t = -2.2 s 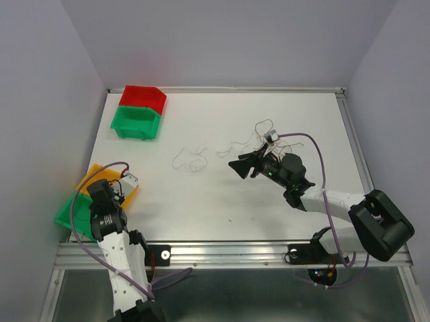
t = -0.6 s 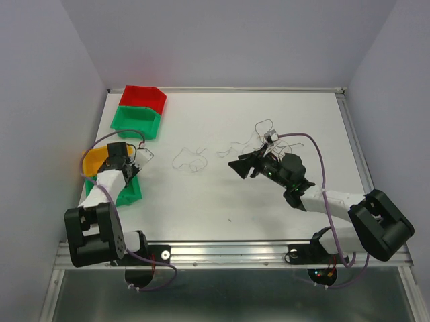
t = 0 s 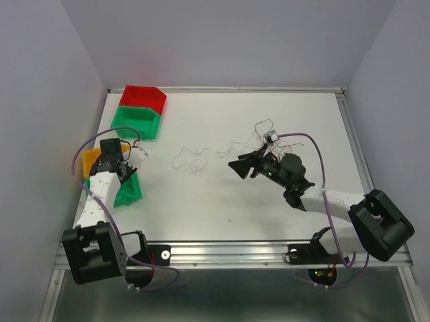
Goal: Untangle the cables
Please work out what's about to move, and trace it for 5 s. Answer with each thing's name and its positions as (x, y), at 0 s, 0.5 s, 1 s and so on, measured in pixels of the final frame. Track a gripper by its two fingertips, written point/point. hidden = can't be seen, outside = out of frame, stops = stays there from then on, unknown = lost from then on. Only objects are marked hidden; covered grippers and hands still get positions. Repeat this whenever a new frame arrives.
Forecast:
thin dark brown cable: hidden hidden (134, 174) (132, 170) (131, 168) stops
robot's left gripper: (106, 174)/(113, 182) (92, 187)/(92, 187) (90, 188)/(97, 198) (82, 170)/(91, 181) (91, 179)/(98, 186) (94, 175)/(100, 180) (94, 174)/(94, 174) (91, 171)/(91, 171) (76, 175)/(86, 181) (70, 175)/(80, 184) (76, 179)/(84, 189)

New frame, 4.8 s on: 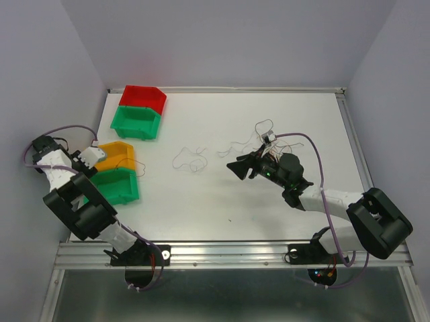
yellow bin: (109, 157) (112, 156) (116, 155) (116, 155) (116, 155) (116, 155) (116, 155) (116, 155) (116, 155) (116, 155) (123, 151)
green bin: (113, 187) (119, 184) (122, 183) (122, 183) (122, 183) (122, 183) (122, 183) (122, 183) (122, 183) (123, 183) (136, 177)
thin dark brown cable: (130, 167) (134, 162) (137, 159) (136, 161) (137, 164) (143, 168) (150, 167) (153, 171) (150, 173) (146, 175) (144, 175)
robot's left gripper: (73, 176)/(82, 186) (80, 182)/(86, 190) (90, 179)/(90, 179) (87, 173)/(87, 173) (81, 177)/(81, 177) (98, 176)/(98, 176) (107, 182)/(108, 182) (102, 179)/(107, 182) (88, 162)/(98, 168) (80, 175)/(93, 179) (94, 173)/(105, 177)
robot's right gripper: (226, 165)/(235, 159) (226, 165)/(235, 159) (226, 165)/(235, 159) (226, 165)/(235, 159) (226, 166)/(234, 160) (226, 166)/(234, 160) (218, 168)/(228, 160) (173, 176)/(182, 161) (167, 178)/(173, 163) (163, 176)/(163, 176) (156, 172)/(156, 172)

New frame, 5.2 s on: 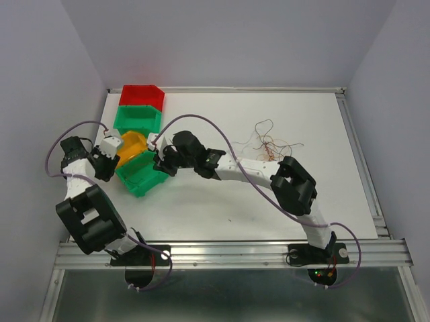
yellow bin: (128, 149) (129, 149) (130, 149) (133, 149) (137, 149) (153, 154) stops
green bin: (142, 173) (144, 173) (145, 173) (146, 175) (147, 178) (146, 183) stops
robot's left gripper: (105, 168)/(113, 173) (101, 160)/(110, 165) (110, 156)/(118, 162) (124, 161)/(131, 168) (127, 165)/(133, 171) (123, 162)/(128, 166) (120, 154)/(127, 160) (141, 149)/(151, 160) (186, 145)/(196, 158) (191, 152)/(200, 162) (200, 159)/(200, 159)
robot's right gripper: (153, 169)/(153, 169) (154, 175)/(154, 175) (156, 166)/(156, 166) (154, 169)/(154, 169) (158, 178)/(158, 178) (154, 187)/(156, 183) (153, 179)/(160, 167) (183, 172)/(200, 159) (230, 141)/(252, 140) (246, 131)/(267, 134) (246, 131)/(267, 134)

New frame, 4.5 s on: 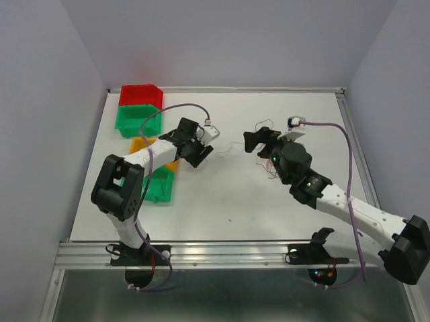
thin white cable: (191, 160) (190, 155) (190, 151) (166, 135) (149, 118) (144, 116) (146, 133) (155, 145) stops
robot's left gripper: (191, 152)/(200, 162) (200, 159)/(200, 159) (182, 133)/(182, 133) (161, 120)/(161, 120) (137, 92)/(137, 92) (128, 92)/(128, 92) (135, 118)/(135, 118) (143, 144)/(143, 144) (145, 152)/(145, 152) (143, 137)/(149, 142) (172, 136)/(179, 145)
robot's right gripper: (246, 131)/(267, 134) (246, 131)/(267, 134) (245, 132)/(266, 135) (242, 134)/(262, 137) (239, 137)/(260, 139) (239, 137)/(260, 139) (238, 137)/(259, 139) (238, 138)/(258, 139) (236, 139)/(256, 140) (234, 141)/(255, 142) (233, 142)/(253, 142)

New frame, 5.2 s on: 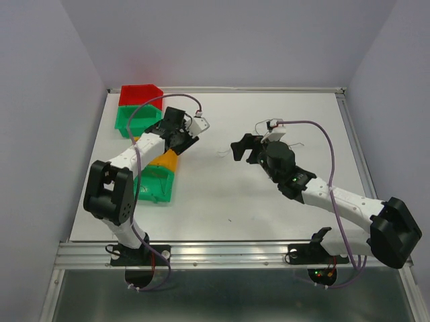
thin white cable: (238, 146) (238, 146) (238, 146) (238, 146) (238, 146) (238, 146) (238, 146) (236, 148) (235, 159) (236, 166) (236, 166)
tangle of red and brown cables: (273, 144) (273, 144) (273, 144) (273, 144) (273, 144) (273, 144) (273, 144) (273, 144) (268, 148) (265, 155) (265, 157)
robot's left gripper: (177, 139)/(183, 148) (180, 144)/(181, 144) (180, 142)/(180, 142) (162, 142)/(162, 142) (158, 137)/(167, 144) (180, 119)/(190, 129) (185, 120)/(197, 129) (188, 121)/(200, 130) (192, 122)/(204, 133) (207, 133)/(217, 144) (227, 140)/(237, 151)
robot's right gripper: (233, 142)/(253, 142) (234, 140)/(254, 140) (234, 140)/(254, 140) (234, 140)/(254, 140) (233, 143)/(253, 143) (226, 146)/(247, 145) (223, 149)/(242, 145) (234, 148)/(234, 148) (209, 150)/(220, 144) (223, 141)/(240, 138) (248, 129)/(268, 134)

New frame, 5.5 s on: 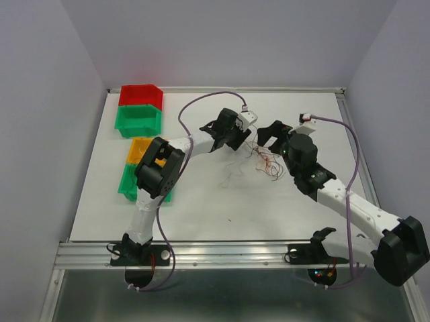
thin white cable: (236, 166) (235, 168) (222, 155) (223, 155) (227, 161) (222, 138) (208, 134) (191, 134) (168, 136) (149, 140) (150, 147)
tangle of red and brown cables: (265, 157) (266, 159) (235, 144) (237, 149) (246, 155) stops
robot's left gripper: (235, 136)/(242, 143) (242, 148)/(242, 148) (219, 126)/(219, 126) (225, 130)/(225, 130) (232, 138)/(232, 138) (212, 118)/(212, 118) (186, 103)/(186, 103) (184, 118)/(184, 118) (153, 118)/(153, 118) (133, 128)/(133, 128) (142, 150)/(142, 150)
robot's right gripper: (260, 128)/(279, 134) (263, 127)/(280, 134) (252, 140)/(269, 147) (237, 142)/(252, 144) (229, 148)/(243, 148) (244, 145)/(250, 146) (245, 141)/(258, 145) (246, 138)/(260, 142) stops

